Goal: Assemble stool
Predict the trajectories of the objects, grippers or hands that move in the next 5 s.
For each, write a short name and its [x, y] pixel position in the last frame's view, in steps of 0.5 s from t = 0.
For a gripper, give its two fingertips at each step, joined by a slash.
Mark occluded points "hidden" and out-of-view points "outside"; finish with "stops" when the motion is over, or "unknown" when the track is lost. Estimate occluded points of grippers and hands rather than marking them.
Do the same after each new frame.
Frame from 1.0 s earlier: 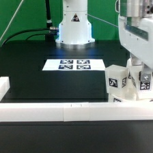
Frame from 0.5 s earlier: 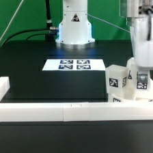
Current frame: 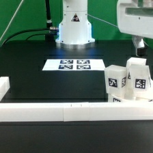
white stool leg: [140, 82] [140, 82] [140, 82] [140, 82] [140, 82] [140, 83] [139, 83] [141, 84] [142, 84] [142, 84] [143, 85]
white stool leg: [135, 74] [135, 74] [135, 74] [135, 74] [135, 74] [135, 74] [136, 74] [139, 74] [139, 74] [138, 74] [137, 75]
gripper: [143, 57]/outside [138, 58]/outside [144, 63]/outside [142, 65]/outside [143, 66]/[152, 57] [140, 82]/[150, 74] [140, 80]/[149, 76] [137, 81]/[152, 80] [133, 80]/[151, 81] [134, 79]/[149, 82] [139, 77]/[145, 82]

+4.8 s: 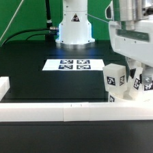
gripper: [136, 78]/[144, 82] [142, 77]/[145, 82] [148, 79]/[141, 82] [149, 78]/[141, 83] outside [150, 65]/outside [144, 66]/outside [139, 72]/outside [139, 73]/outside [139, 82]/outside [139, 80]/outside

